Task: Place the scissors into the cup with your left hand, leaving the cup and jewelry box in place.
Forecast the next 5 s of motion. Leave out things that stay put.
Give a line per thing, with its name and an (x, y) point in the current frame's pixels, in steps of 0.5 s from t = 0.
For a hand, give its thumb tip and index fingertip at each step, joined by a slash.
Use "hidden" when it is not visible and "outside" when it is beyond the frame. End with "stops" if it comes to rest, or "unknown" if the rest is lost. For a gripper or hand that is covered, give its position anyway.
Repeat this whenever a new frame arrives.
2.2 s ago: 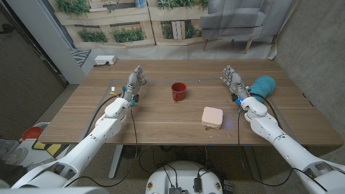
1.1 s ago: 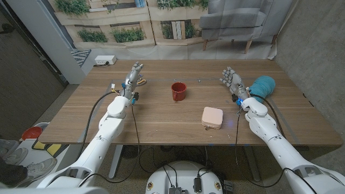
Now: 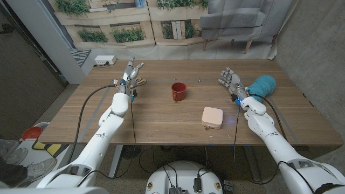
left hand: (143, 63)/(134, 57) (142, 64)/(133, 57) (141, 64)/(131, 57) (143, 65)/(132, 58) (143, 67)/(132, 60) (142, 70)/(133, 63) (142, 72)/(133, 66) (140, 73)/(132, 69) (138, 75)/(132, 73) (138, 77)/(133, 77) (138, 79)/(134, 81)

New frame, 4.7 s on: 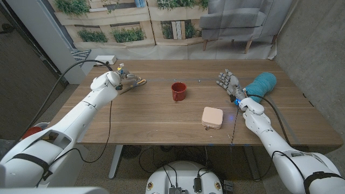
left hand: (139, 78)/(134, 79) (138, 80)/(134, 82) (137, 81)/(133, 83) (137, 82)/(132, 83) (136, 83)/(131, 84) (137, 85)/(130, 85) (137, 85)/(130, 85) (136, 86)/(130, 85) (136, 86)/(129, 86) (135, 88)/(129, 86) (133, 89)/(129, 86)

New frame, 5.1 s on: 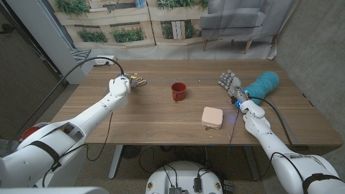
yellow and gray scissors: (134, 86) (133, 86) (131, 85) (133, 86) (136, 84) (137, 80) (138, 77) (140, 74) (142, 72) (143, 69) (146, 66)
left hand: (133, 89)/(129, 86) (130, 89)/(128, 86) (129, 89)/(127, 86) (130, 89)/(128, 86) (133, 87)/(132, 84) (136, 83)/(134, 80) (136, 80)/(135, 77) (139, 78)/(137, 74) (141, 75)/(139, 71) (143, 73)/(141, 69) (144, 70)/(144, 65)

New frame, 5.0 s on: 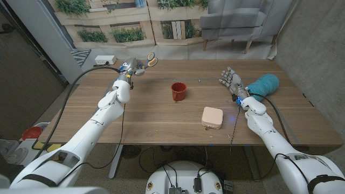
yellow and gray scissors: (146, 66) (148, 63) (151, 60) (155, 59) (158, 57) (161, 57) (164, 58) (168, 59) (172, 60) (176, 62) (178, 65)
left hand: (144, 70)/(144, 65) (147, 67)/(147, 63) (150, 66)/(151, 61) (153, 65)/(154, 61) (156, 64)/(157, 60) (159, 64)/(160, 60) (163, 64)/(163, 60) (167, 66)/(167, 62) (171, 67)/(172, 63) (174, 69)/(175, 66) (176, 71)/(178, 68)

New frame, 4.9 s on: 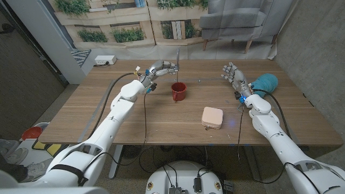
yellow and gray scissors: (178, 64) (179, 67) (179, 70) (179, 72) (179, 75) (179, 77) (179, 78) (179, 80) (180, 81) (180, 83) (180, 84)
left hand: (176, 71)/(177, 67) (177, 74)/(179, 71) (177, 76)/(179, 73) (177, 78)/(178, 75) (177, 80)/(178, 77) (176, 81)/(178, 78) (176, 81)/(178, 79) (176, 84)/(177, 81) (176, 85)/(178, 82) stops

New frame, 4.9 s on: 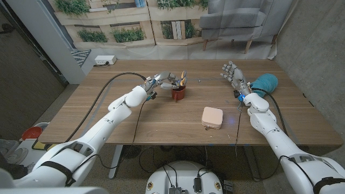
left hand: (177, 87)/(180, 84) (176, 88)/(178, 85) (176, 89)/(179, 85) (177, 89)/(179, 84) (178, 88)/(179, 83) (179, 87)/(180, 81) (180, 87)/(179, 79) (180, 85)/(178, 75) (180, 84)/(177, 72) (179, 82)/(175, 69) (177, 80)/(173, 65)

